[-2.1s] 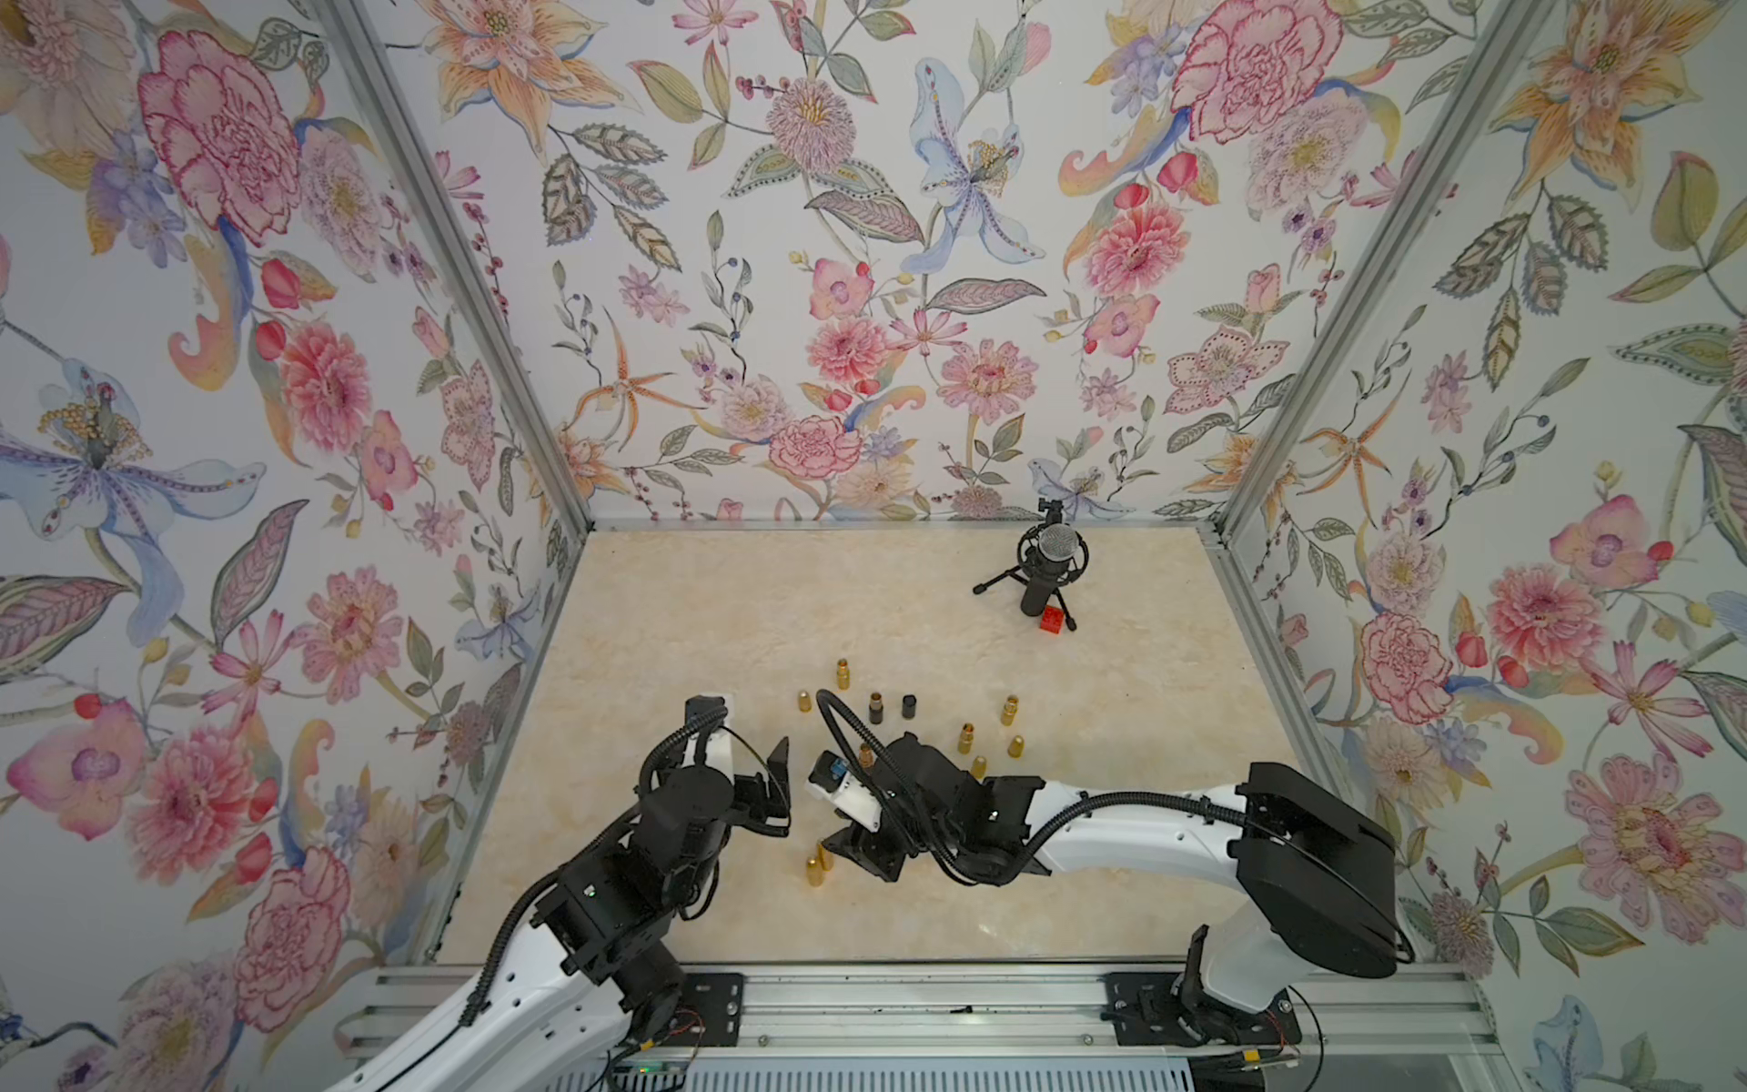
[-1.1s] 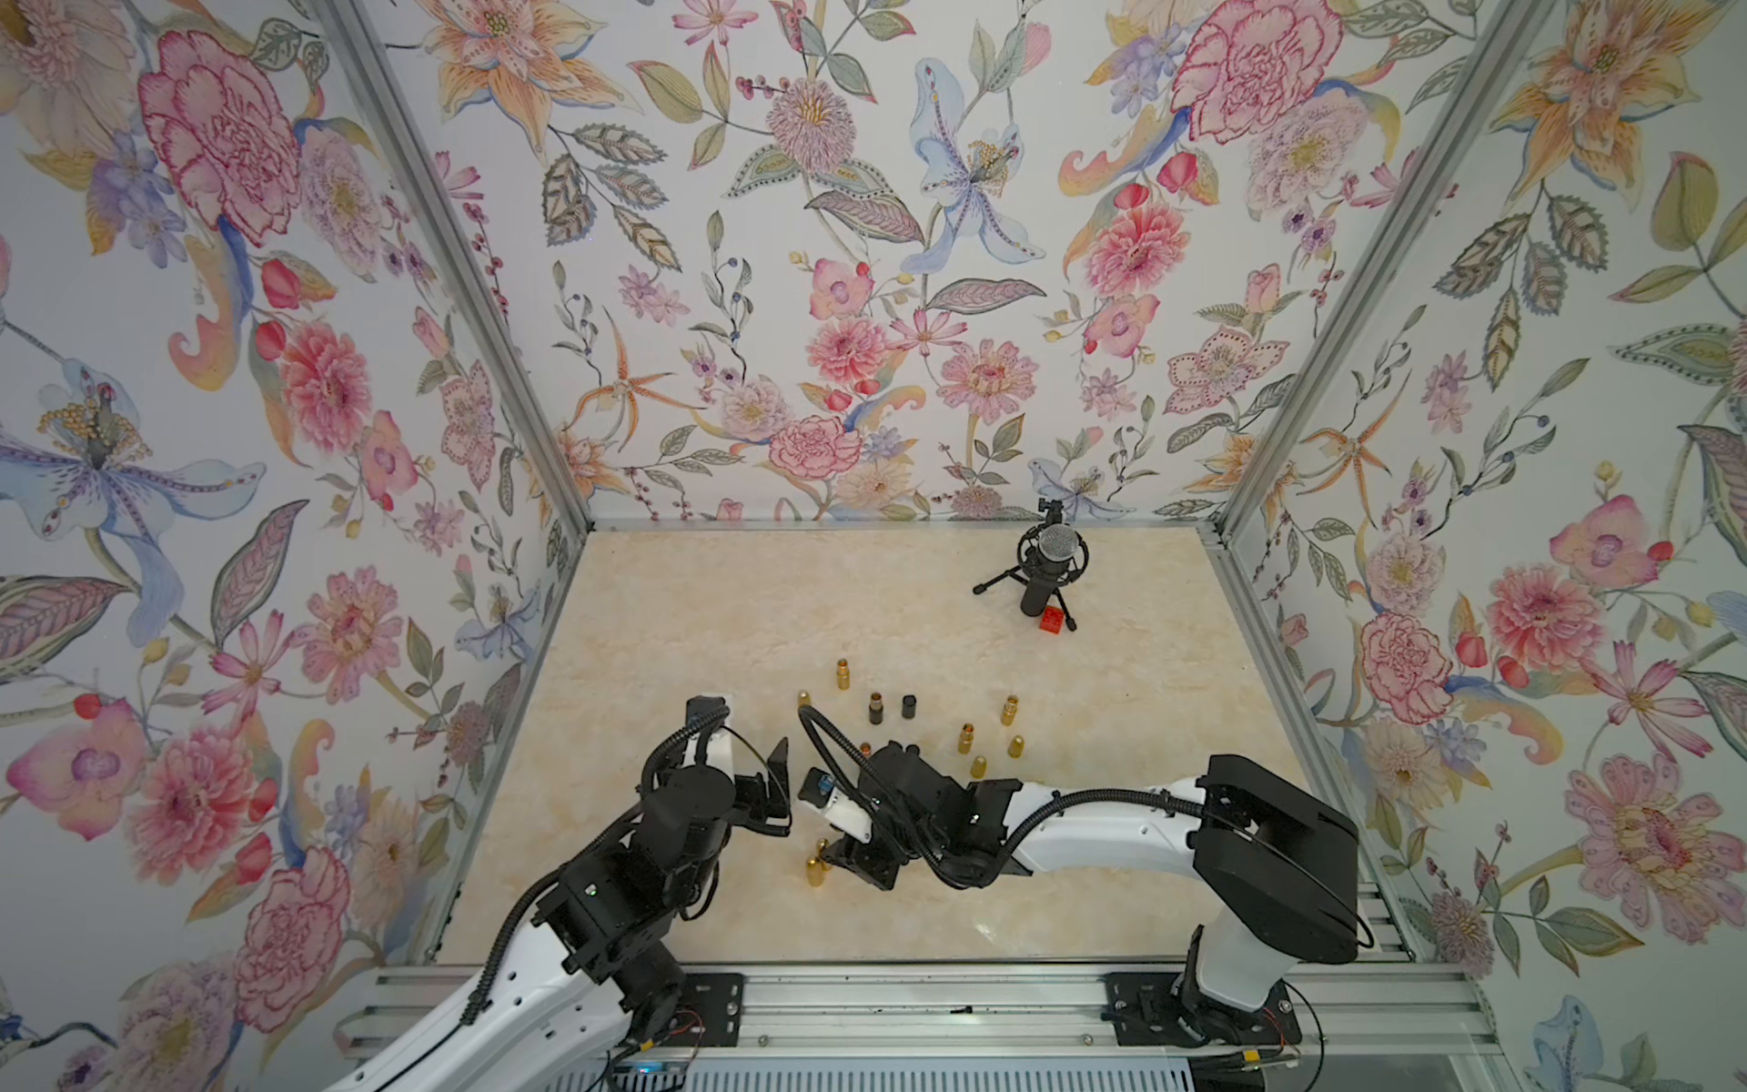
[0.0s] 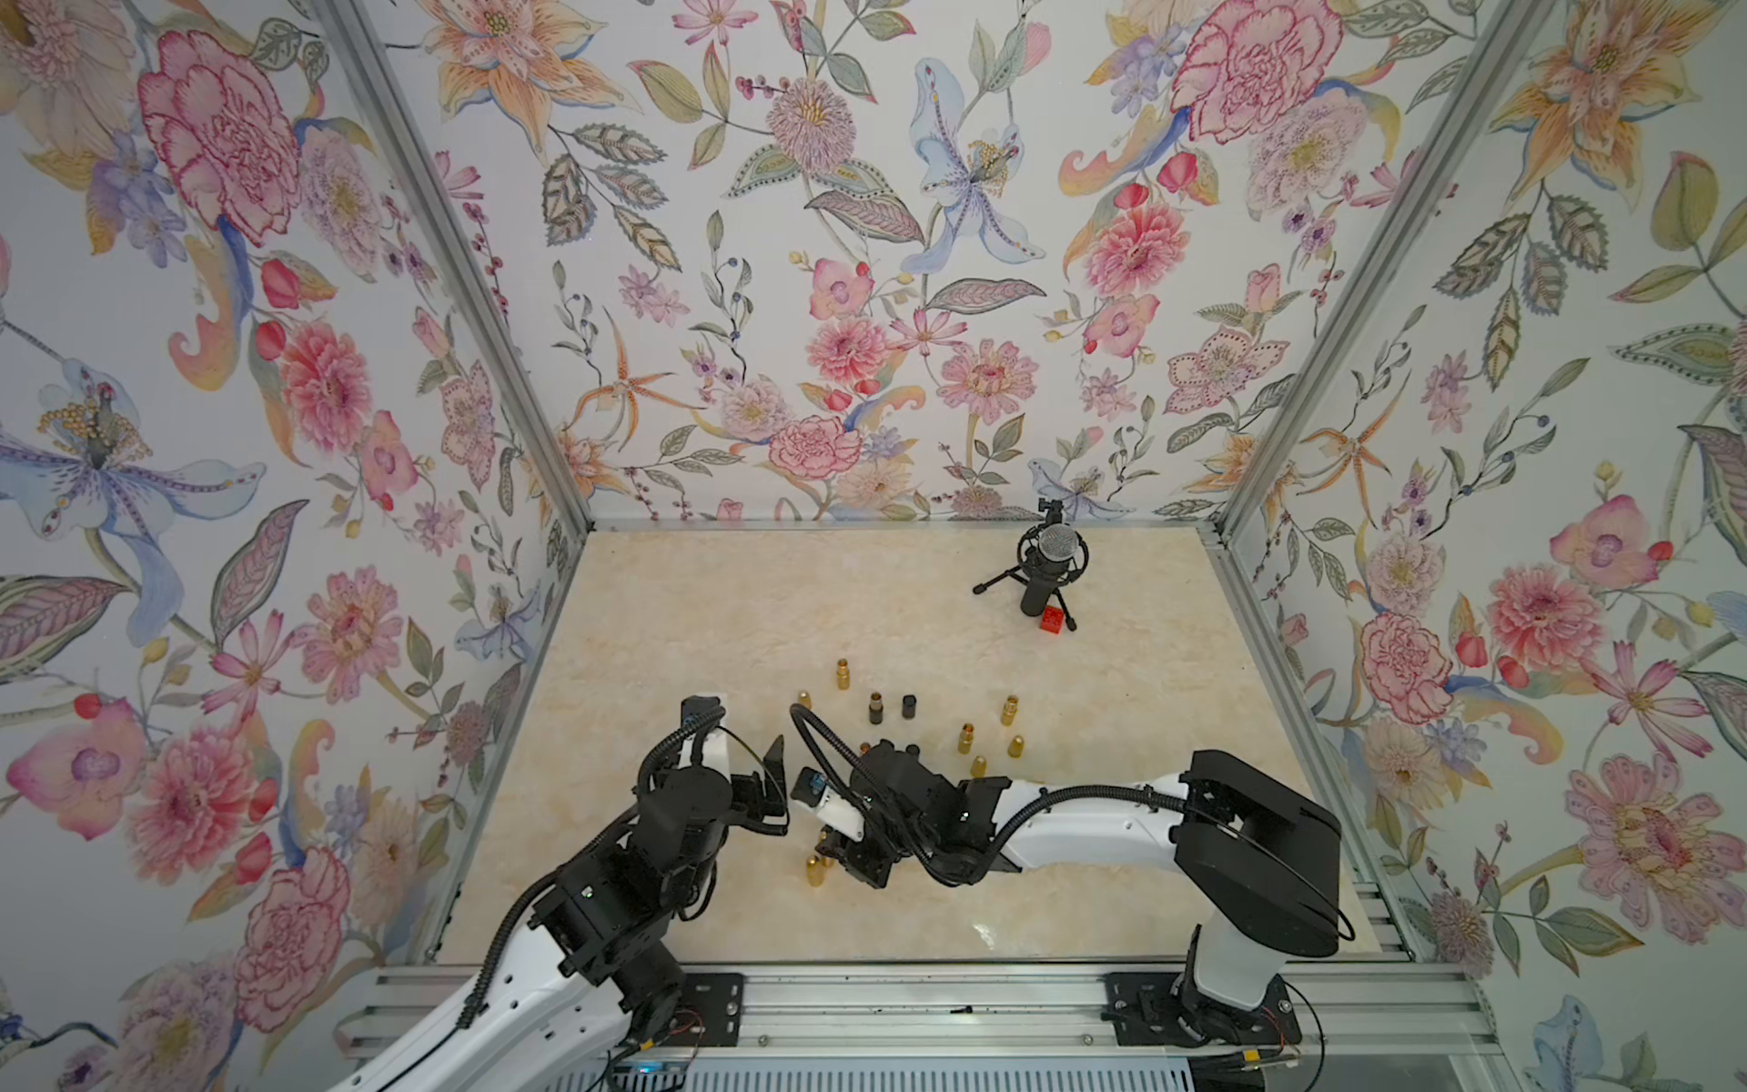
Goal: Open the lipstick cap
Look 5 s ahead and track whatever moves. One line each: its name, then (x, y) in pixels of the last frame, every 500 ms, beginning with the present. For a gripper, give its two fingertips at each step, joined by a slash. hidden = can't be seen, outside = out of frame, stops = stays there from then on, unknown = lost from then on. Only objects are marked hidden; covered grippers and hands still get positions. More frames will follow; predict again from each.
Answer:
gold lipstick tube: hidden hidden hidden hidden (906, 805) (906, 805) (906, 805) (905, 804) (900, 787) (896, 745) (884, 732)
gold lipstick cap: hidden hidden hidden hidden (893, 794) hidden hidden hidden hidden (886, 725) (879, 707)
robot's left gripper: (702, 734)/(781, 740) (702, 730)/(781, 737) (782, 711)/(849, 743) (808, 737)/(861, 775) (769, 730)/(831, 754) (759, 734)/(823, 756) (753, 735)/(819, 756) (753, 735)/(819, 756) (758, 726)/(820, 746) (828, 740)/(869, 762) (880, 750)/(901, 766)
robot's right gripper: (818, 850)/(823, 837) (822, 830)/(827, 816) (872, 741)/(880, 730) (892, 737)/(902, 729) (888, 790)/(902, 779) (891, 797)/(906, 784) (887, 803)/(901, 790) (889, 801)/(898, 792) (883, 775)/(893, 767) (883, 722)/(893, 716) (869, 706)/(878, 700)

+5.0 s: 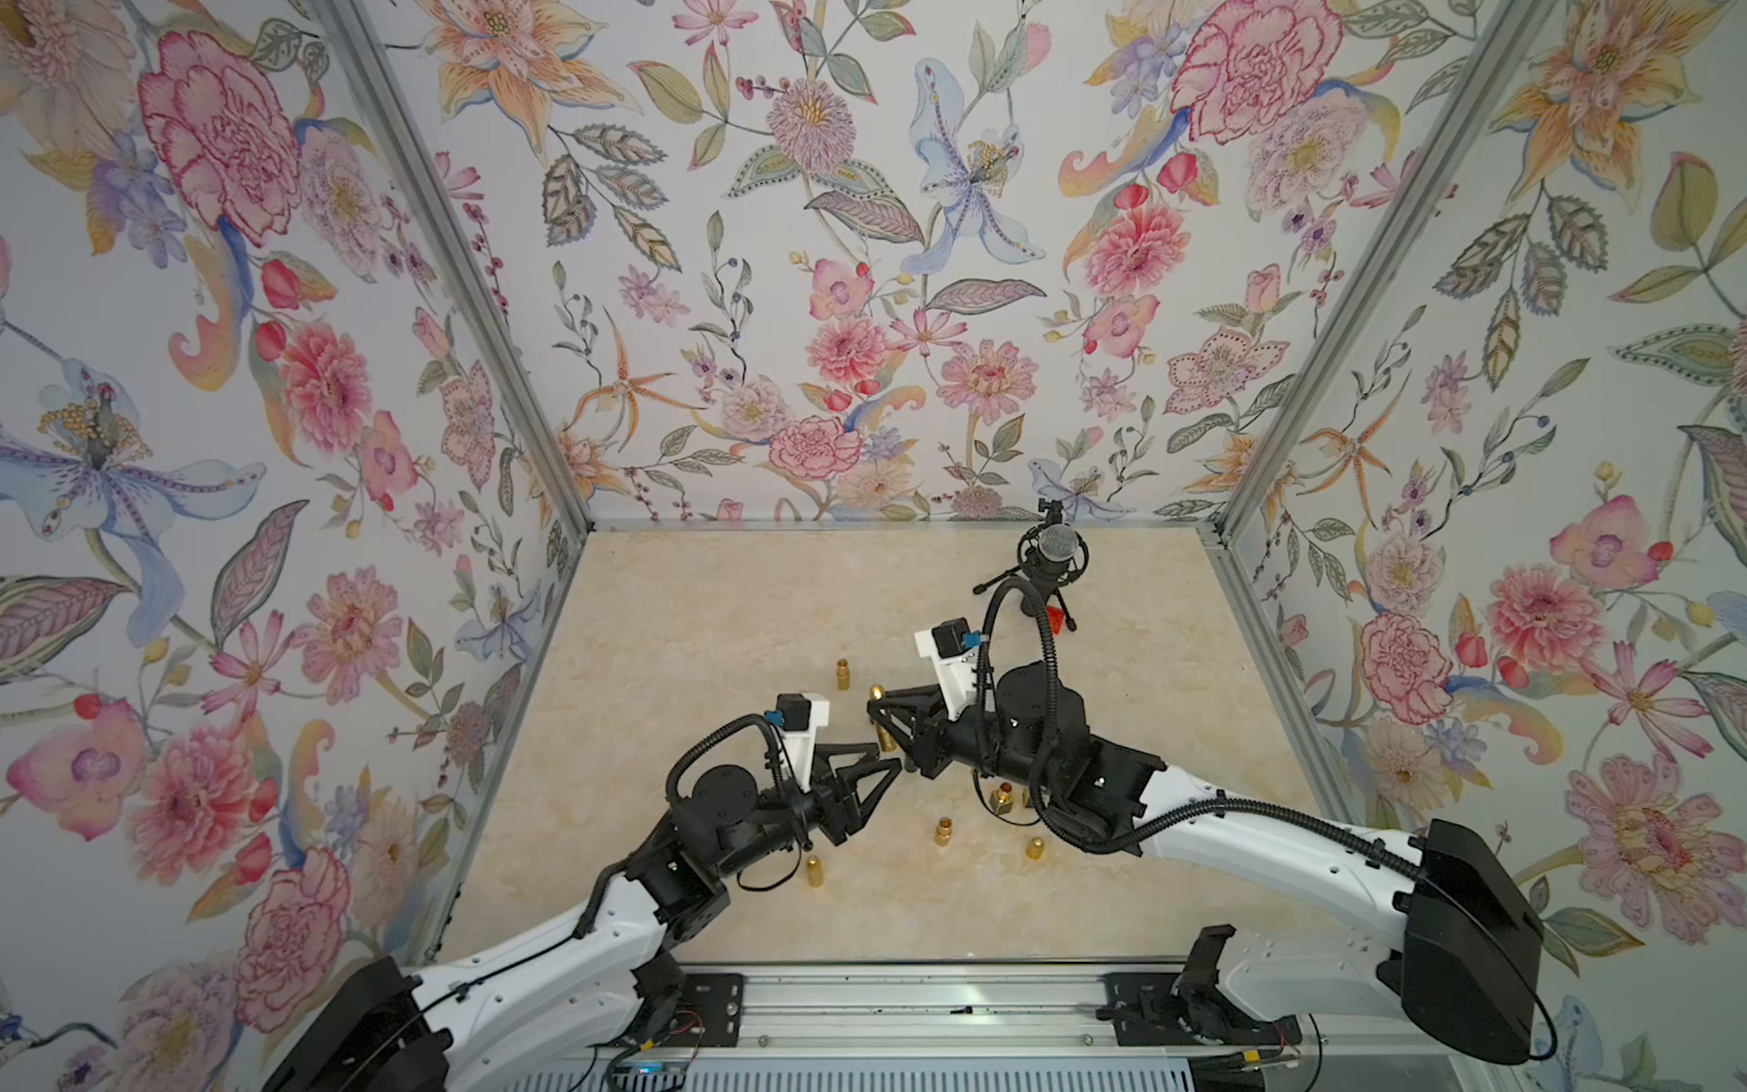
gold lipstick tube: (884, 732) (881, 728) (878, 725) (873, 732) (871, 735) (868, 737) (868, 737) (868, 734) (859, 725) (816, 705) (791, 699)
gold lipstick cap: (879, 707) (876, 703) (873, 701) (874, 707) (875, 709) (876, 710) (876, 710) (887, 698) (907, 689) (897, 762) (880, 818)
robot's left gripper: (880, 750)/(901, 766) (887, 738)/(898, 747) (883, 730)/(891, 737) (873, 735)/(883, 745) (868, 735)/(879, 746) (866, 742)/(877, 753) (865, 744)/(876, 755) (869, 739)/(880, 750) (859, 739)/(871, 750) (809, 720)/(823, 728) (785, 715)/(800, 720)
robot's right gripper: (869, 706)/(878, 700) (864, 706)/(873, 699) (863, 702)/(871, 695) (860, 706)/(877, 694) (869, 722)/(884, 715) (864, 720)/(877, 714) (869, 717)/(877, 714) (877, 709)/(885, 706) (906, 669)/(914, 667) (883, 783)/(892, 775) (872, 822)/(880, 813)

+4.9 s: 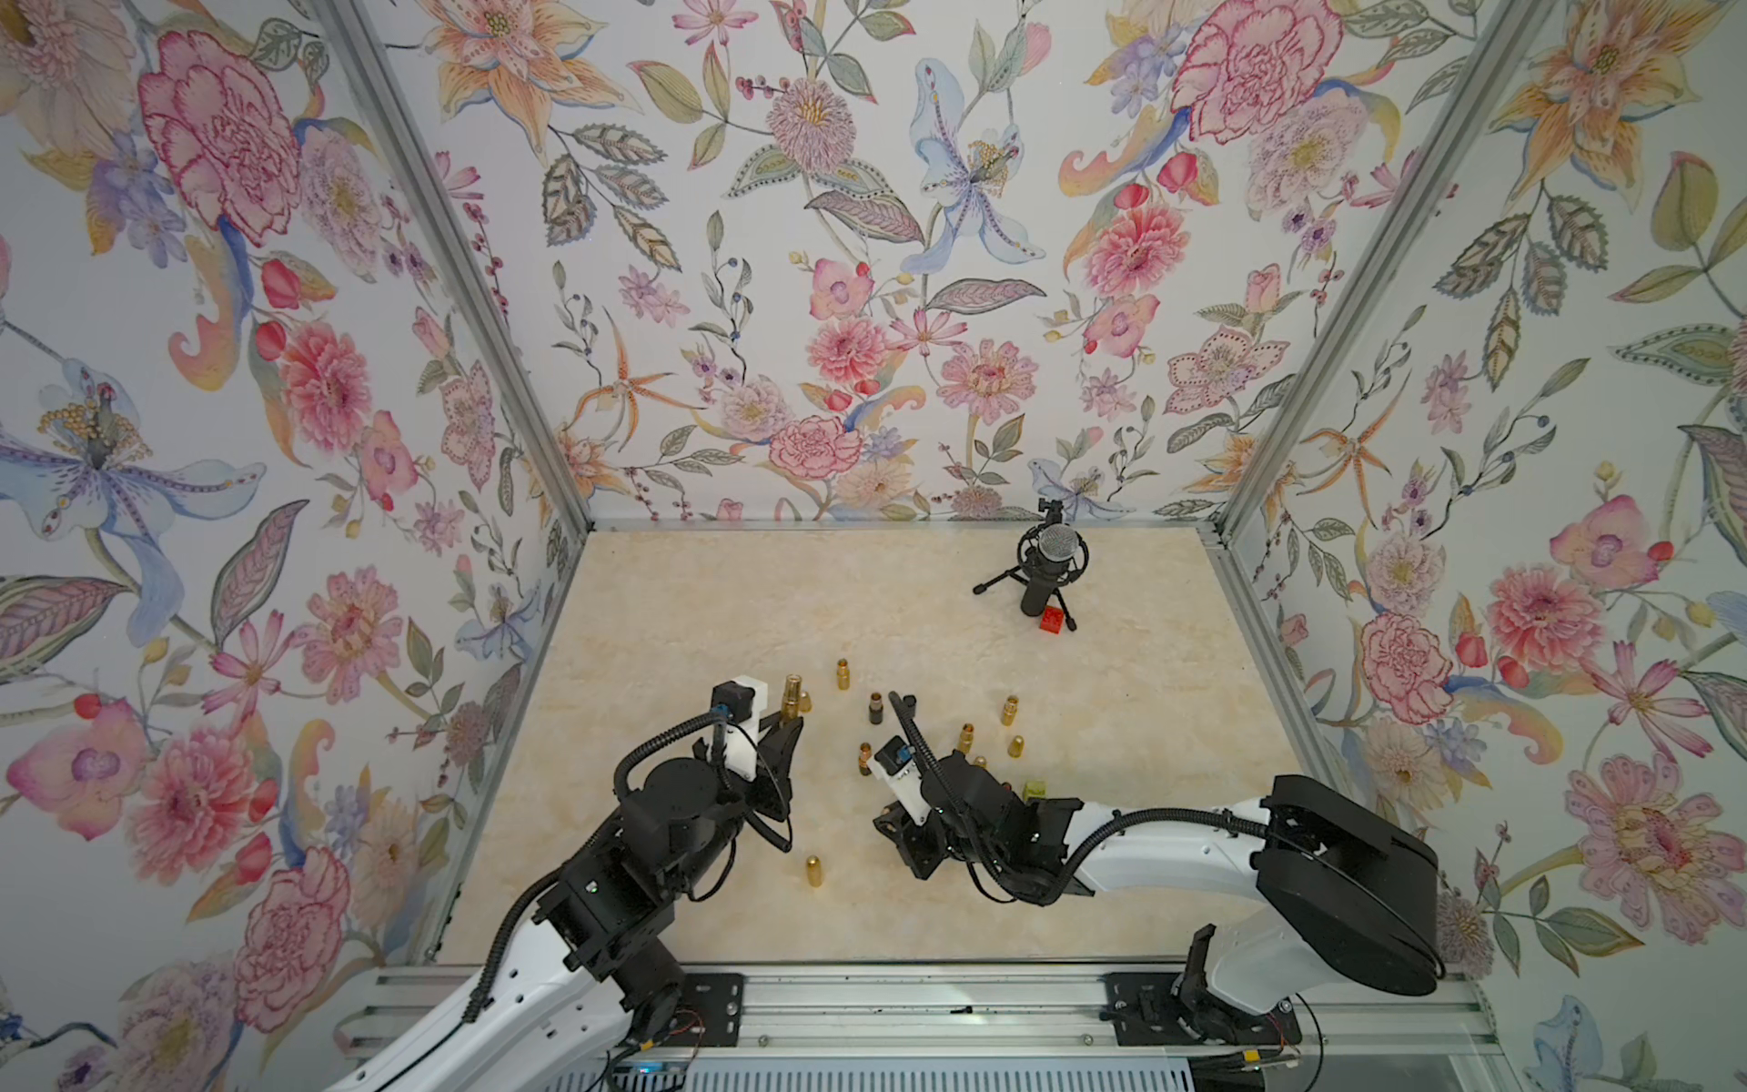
gold lipstick tube: (792, 699) (790, 697) (789, 696) (790, 697) (791, 698) (811, 703) (833, 711) (838, 715) (841, 715) (841, 713) (826, 718)
robot's left gripper: (786, 715)/(802, 721) (784, 714)/(799, 720) (784, 714)/(799, 720) (783, 715)/(798, 720) (783, 715)/(798, 720) (807, 714)/(822, 721) (831, 718)/(845, 727) (837, 722)/(850, 731) (839, 723)/(852, 733) (817, 710)/(867, 746) (753, 734)/(824, 750)
robot's right gripper: (876, 824)/(885, 815) (856, 808)/(865, 799) (854, 809)/(863, 800) (855, 812)/(866, 801) (853, 812)/(869, 795) (867, 709)/(889, 696) (838, 691)/(857, 681) (835, 702)/(848, 697) (833, 699)/(842, 695) (836, 694)/(842, 691) (818, 696)/(827, 690)

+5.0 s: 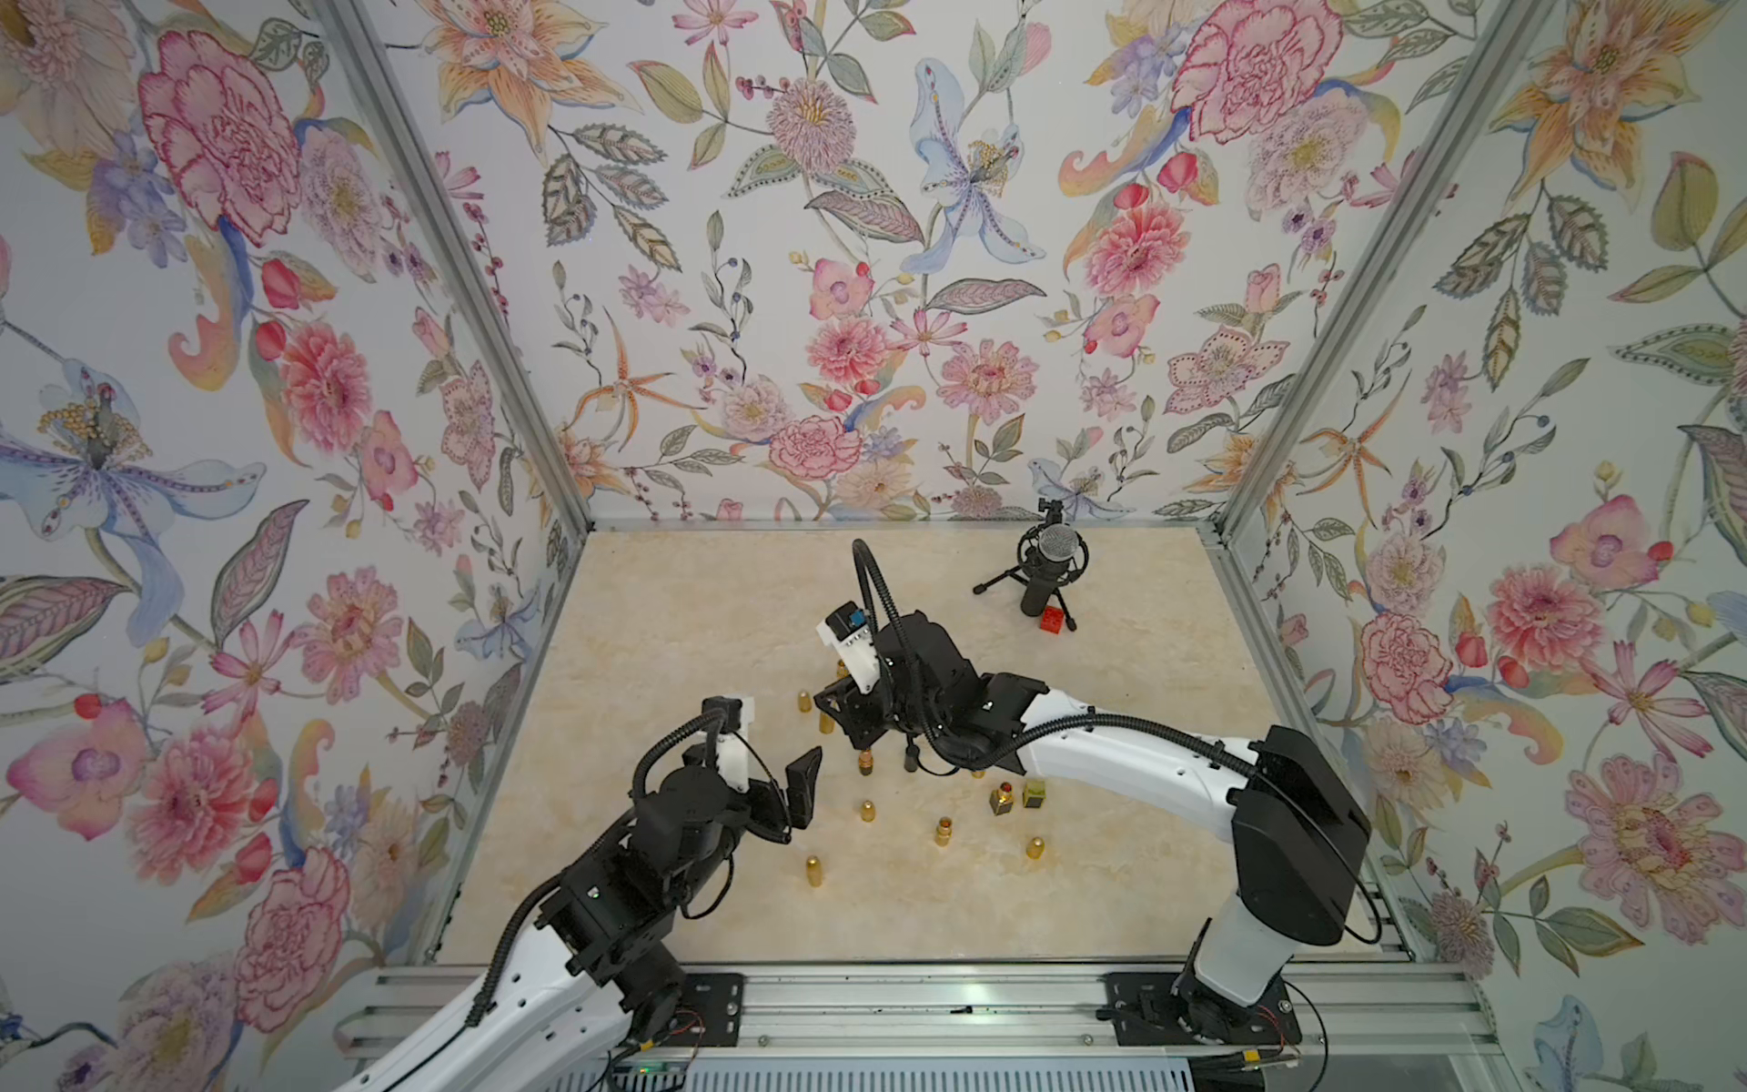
gold lipstick tube: (824, 718) (805, 751) stops
robot's left gripper: (748, 737)/(819, 751) (690, 764)/(765, 754) (685, 764)/(760, 751) (685, 764)/(760, 751) (685, 764)/(760, 751) (681, 763)/(756, 749) (680, 762)/(756, 749) (669, 745)/(746, 730) stops
robot's right gripper: (817, 700)/(825, 694) (791, 735)/(799, 726) (795, 747)/(802, 738) (798, 754)/(807, 742) (799, 758)/(811, 743) (795, 758)/(810, 740) (790, 742)/(806, 722) (798, 791)/(817, 763) (805, 870)/(821, 839) (805, 871)/(816, 849) (803, 868)/(809, 855)

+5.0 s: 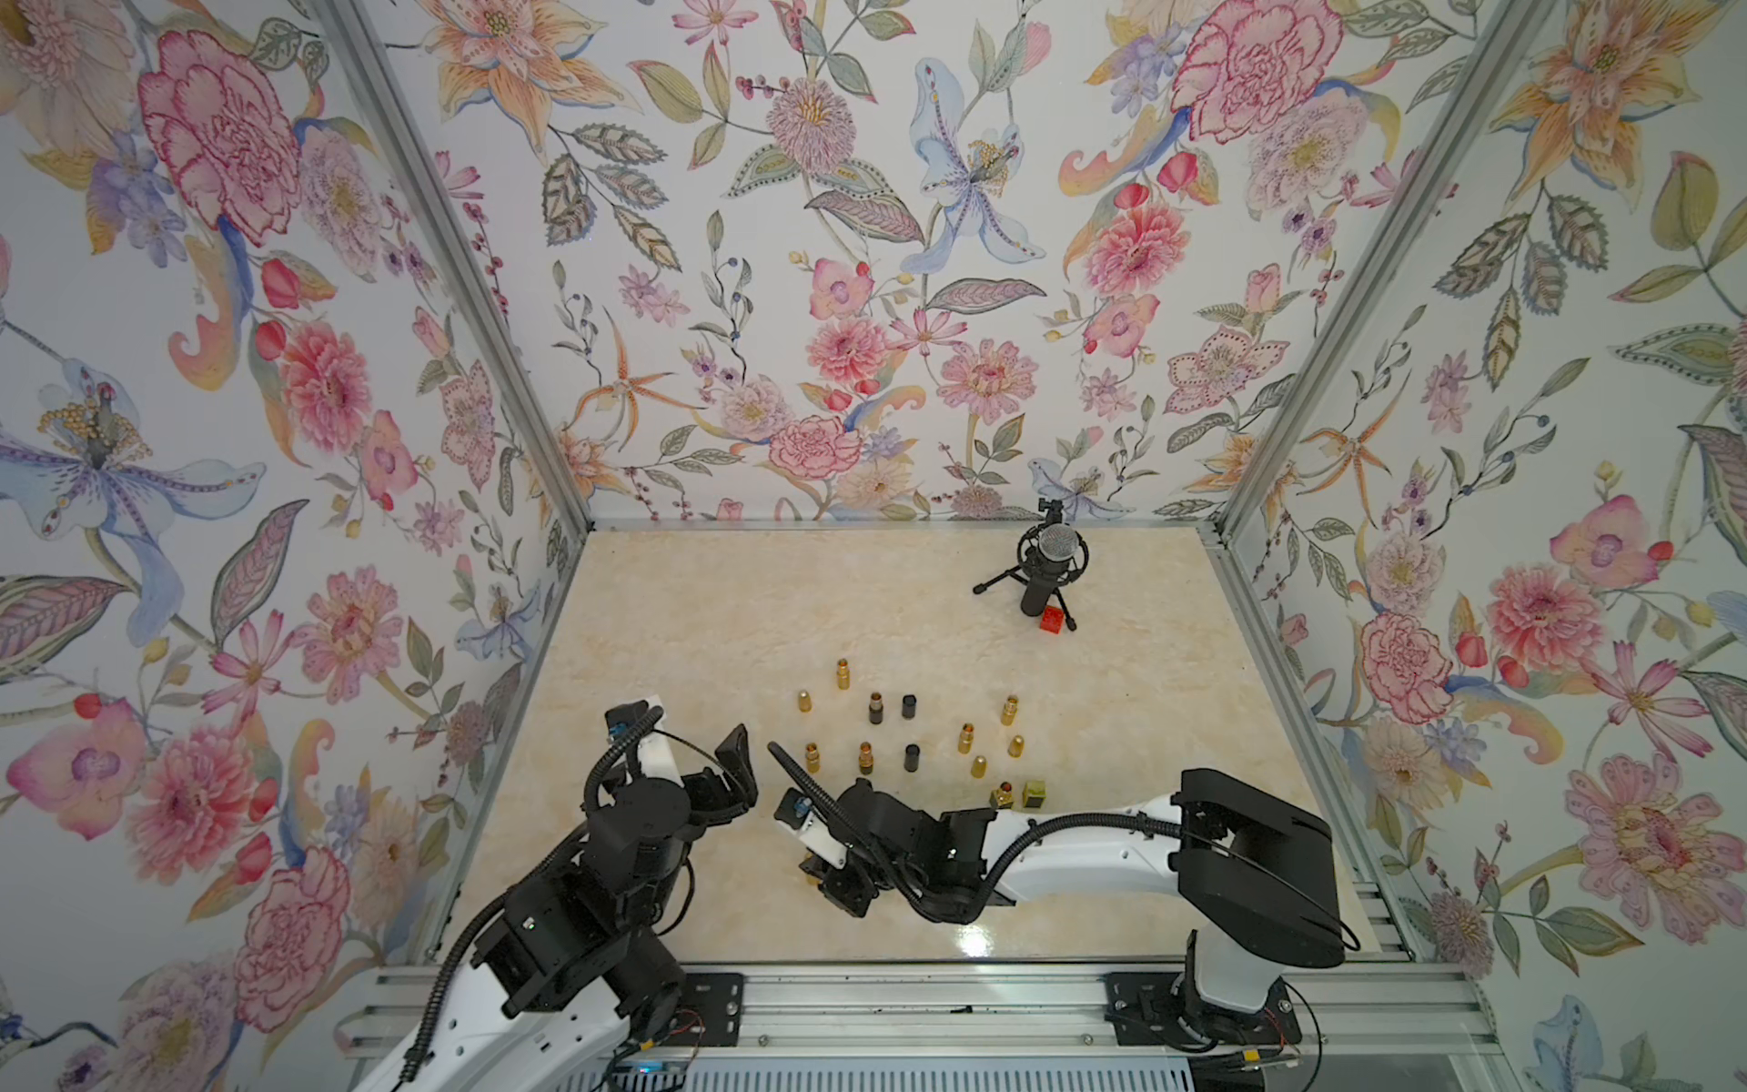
gold lipstick tube: (813, 871) (831, 816) (868, 763) stops
gold lipstick cap: (813, 863) (830, 804) (865, 749) (866, 752) (869, 756) (871, 756) (882, 753) (934, 737) (966, 827) hidden hidden
robot's left gripper: (666, 744)/(743, 730) (683, 734)/(764, 728) (790, 767)/(849, 795) (845, 770)/(885, 805) (865, 766)/(889, 790) (873, 774)/(885, 786) (878, 770)/(889, 783) (860, 777)/(872, 789) stops
robot's right gripper: (803, 867)/(809, 855) (828, 798)/(836, 787) (872, 748)/(881, 741) (873, 755)/(882, 749) (870, 760)/(878, 754) (870, 760)/(879, 754) (880, 751)/(889, 746) (930, 734)/(940, 728) (974, 835)/(985, 829) (982, 849)/(993, 843) (975, 852)/(987, 846)

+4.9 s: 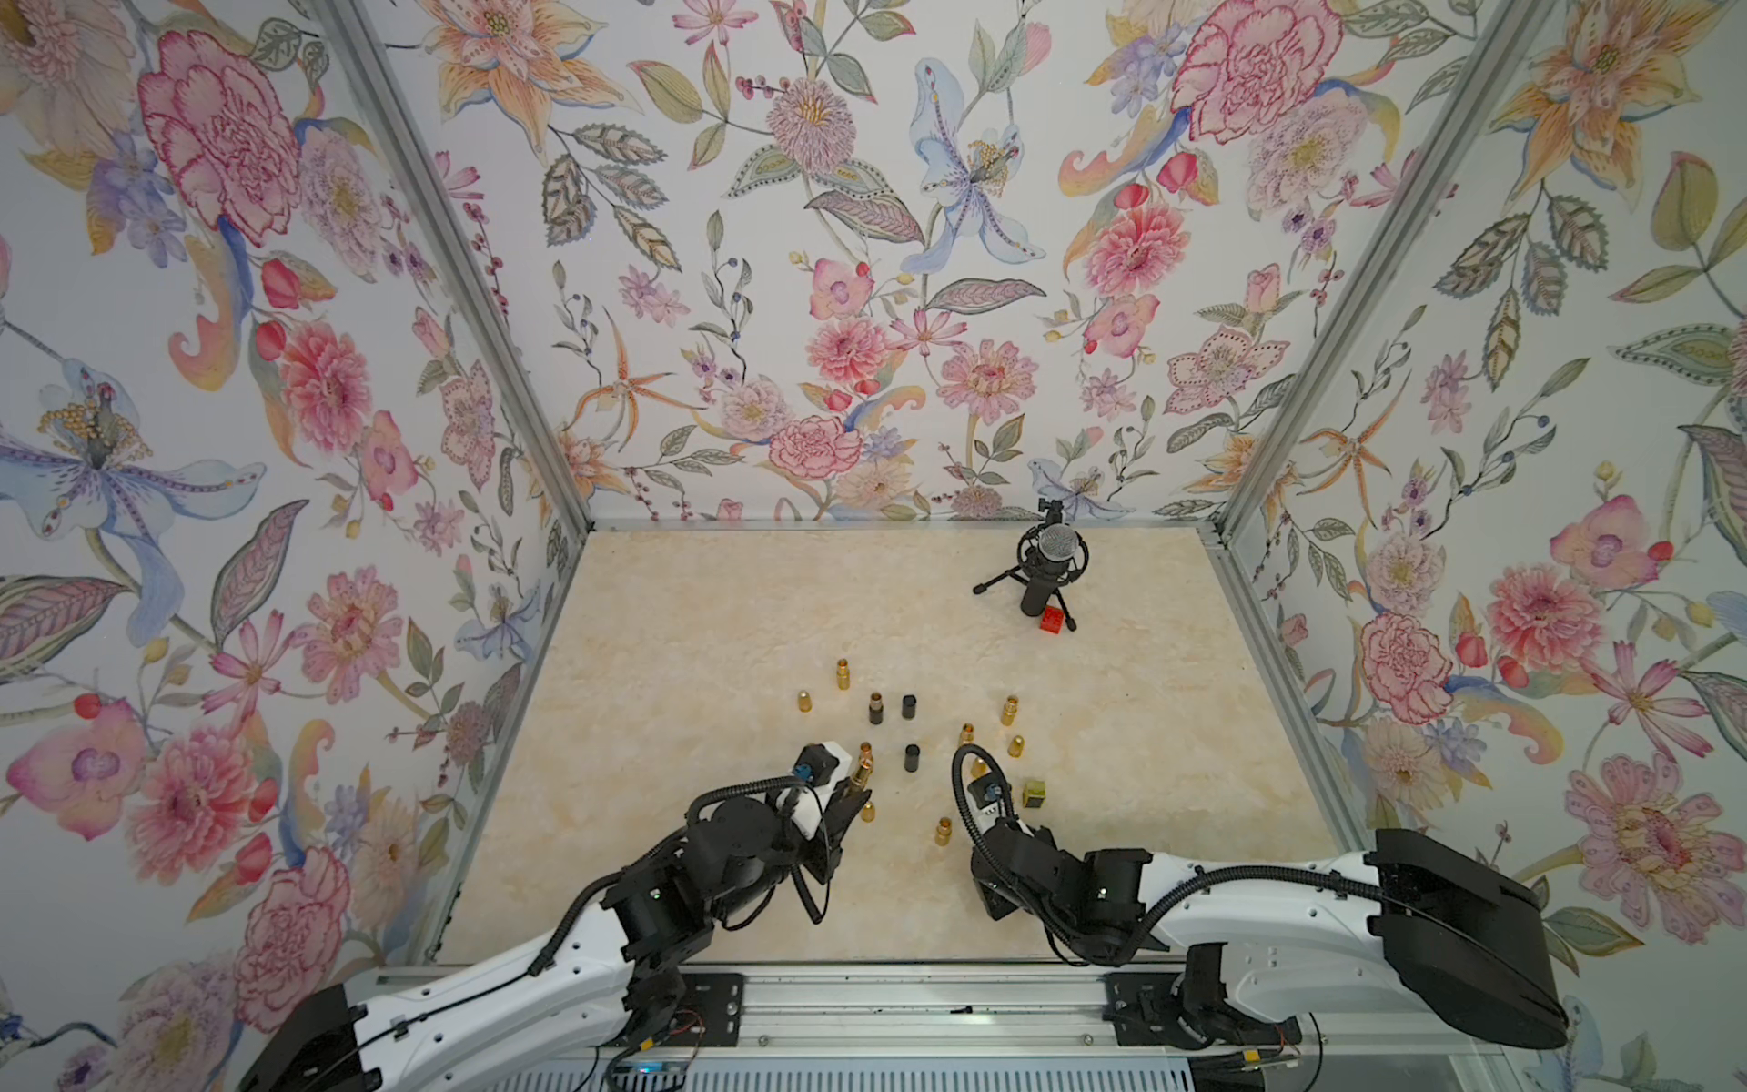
gold lipstick tube: (863, 775) (866, 777) (874, 780) (885, 778) (895, 774) (898, 773) (902, 773) (911, 787) (920, 854) hidden hidden
robot's left gripper: (858, 783)/(870, 794) (857, 782)/(870, 793) (864, 784)/(876, 795) (894, 780)/(906, 792) (898, 776)/(909, 789) (899, 778)/(910, 791) (898, 778)/(909, 791) (851, 752)/(907, 805) (760, 746)/(832, 762) stops
robot's right gripper: (977, 852)/(987, 846) (970, 852)/(991, 841) (961, 770)/(989, 761) (909, 773)/(932, 762) (892, 772)/(911, 764) (890, 767)/(902, 761) (892, 764)/(900, 761) (911, 763)/(920, 758) (909, 858)/(918, 848) (897, 873)/(905, 861) (897, 875)/(908, 860)

